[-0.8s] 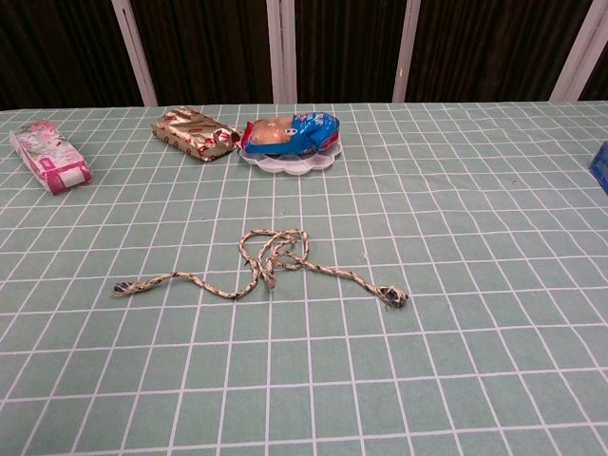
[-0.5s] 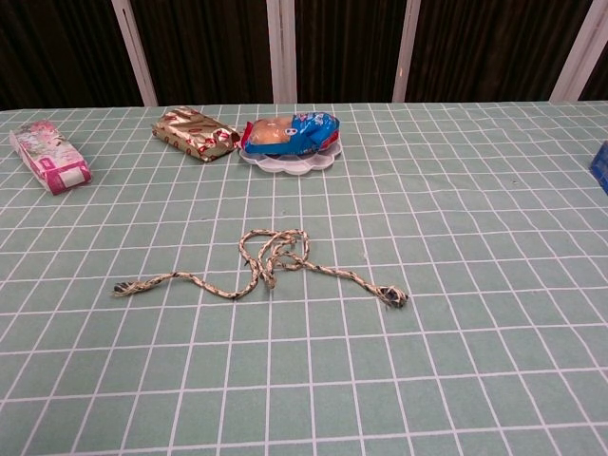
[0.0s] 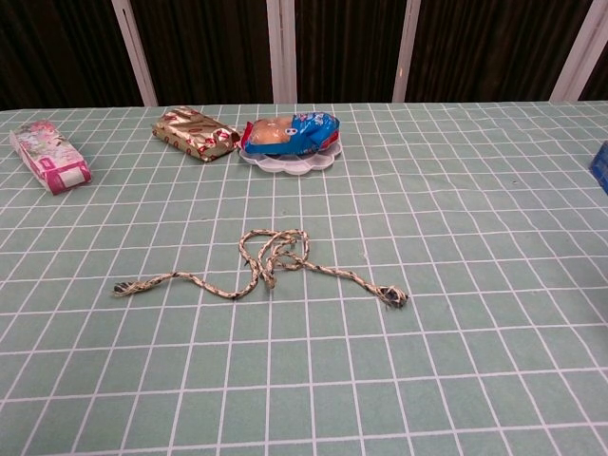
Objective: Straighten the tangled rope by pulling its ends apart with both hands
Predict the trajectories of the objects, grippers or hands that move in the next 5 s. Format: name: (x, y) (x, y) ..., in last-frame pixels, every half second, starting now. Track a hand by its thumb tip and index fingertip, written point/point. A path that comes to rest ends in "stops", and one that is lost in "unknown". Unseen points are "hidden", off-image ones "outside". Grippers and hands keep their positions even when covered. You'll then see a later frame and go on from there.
beige braided rope: (264, 266) (264, 266) (264, 266) (264, 266) (264, 266) (265, 266) (268, 265) (275, 264) (285, 263) (289, 263) (293, 263)
left robot hand: outside outside outside outside outside outside outside outside (75, 270)/(92, 238) (144, 277)/(155, 257) (191, 287)/(198, 273)
right robot hand: outside (469, 273)/(444, 220) (389, 295)/(381, 256) (374, 306)/(369, 277) (370, 302)/(369, 282) (371, 295)/(372, 285) (382, 284)/(384, 278) (400, 273)/(402, 267) (422, 263)/(423, 257) (431, 261)/(432, 255) (439, 259)/(439, 253)

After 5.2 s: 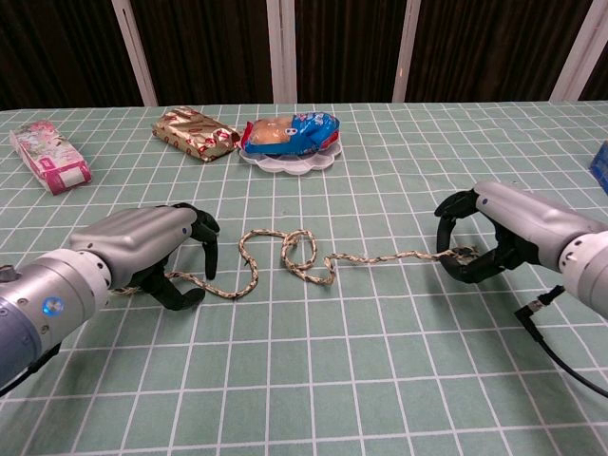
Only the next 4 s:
beige braided rope: (295, 262) (295, 262) (295, 259) (290, 244) (296, 251) (303, 241) (307, 237) (318, 256) (318, 256)
left robot hand: (203, 292)/(210, 278) (204, 289)/(206, 283) (177, 273)/(178, 267) (97, 232)/(97, 226) (13, 215)/(13, 207) (0, 233)/(0, 226) (0, 250)/(0, 243) (0, 271)/(14, 237) outside
right robot hand: (442, 257)/(442, 252) (444, 256)/(444, 251) (455, 246)/(455, 241) (515, 214)/(514, 209) (587, 199)/(586, 192) outside outside outside outside

